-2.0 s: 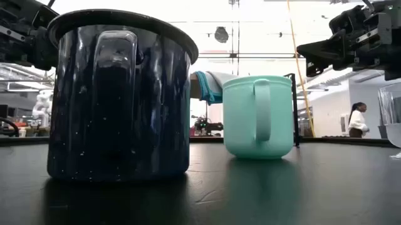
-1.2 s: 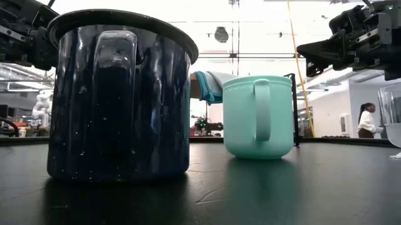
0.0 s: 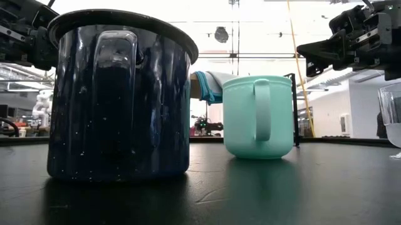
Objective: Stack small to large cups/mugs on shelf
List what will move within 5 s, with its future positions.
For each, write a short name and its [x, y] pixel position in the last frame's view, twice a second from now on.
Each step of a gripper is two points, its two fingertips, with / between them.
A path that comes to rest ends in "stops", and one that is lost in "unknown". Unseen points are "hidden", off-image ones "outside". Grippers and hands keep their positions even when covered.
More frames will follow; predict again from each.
left gripper: [85, 55]/[81, 52] [85, 55]/[81, 52] [85, 55]/[81, 52] [85, 55]/[81, 52] [85, 55]/[81, 52] [85, 55]/[81, 52] [85, 55]/[81, 52] [85, 55]/[81, 52] [84, 48]/[81, 45] [85, 15]/[82, 12] [94, 2]/[91, 0]

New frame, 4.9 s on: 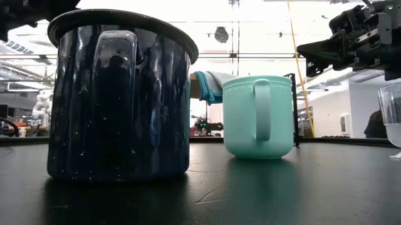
left gripper: [94, 2]/[91, 0] outside outside outside outside [174, 8]/[157, 0] [179, 6]/[159, 0] [176, 12]/[160, 0] [183, 26]/[161, 11] [189, 52]/[157, 34] [187, 76]/[148, 56]

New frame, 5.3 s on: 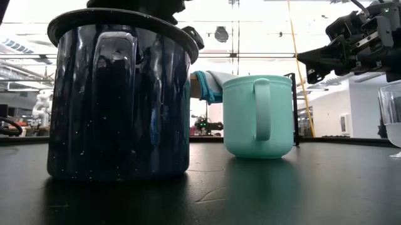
dark blue enamel mug: [120, 97] [120, 97] [105, 99] [103, 89] [121, 62] [139, 36] [149, 19] [152, 10] [156, 5] [160, 3] [161, 10]
left gripper: [180, 84]/[141, 67] [169, 84]/[157, 76] [161, 86]/[153, 81] [157, 88]/[152, 84] outside outside outside outside outside outside outside

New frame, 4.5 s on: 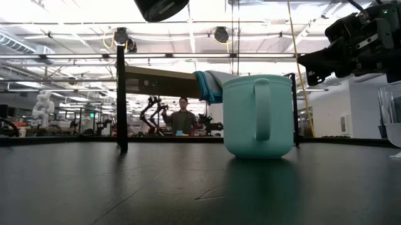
dark blue enamel mug: [160, 3] [161, 10] [162, 16] [160, 23] [154, 30] [145, 38] [145, 41] [145, 45] [145, 49] [144, 53] [145, 53]
left gripper: outside outside [149, 5]/[147, 3] [148, 15]/[146, 13] [146, 25]/[144, 23] [142, 32]/[139, 31] [143, 37]/[141, 35] [145, 41]/[142, 40] [147, 46]/[144, 44] [144, 50]/[142, 49] [145, 51]/[142, 50]

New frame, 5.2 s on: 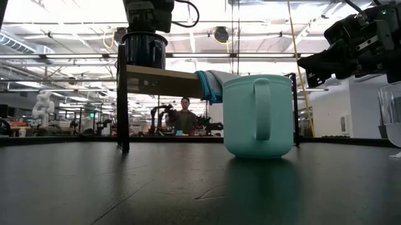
left gripper: [145, 51]/[142, 50] [146, 53]/[143, 52] [145, 52]/[142, 51] [146, 52]/[144, 51] [148, 52]/[146, 51] [152, 53]/[146, 52] [154, 53]/[146, 52] stops

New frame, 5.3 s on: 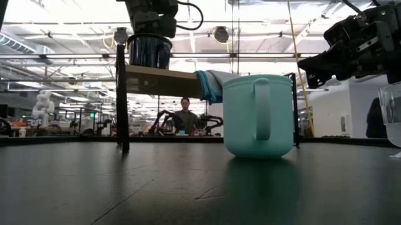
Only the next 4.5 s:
left gripper: [157, 52]/[146, 51] [155, 51]/[145, 49] [153, 50]/[143, 48] [153, 48]/[143, 46] [158, 35]/[141, 29] outside outside outside outside outside

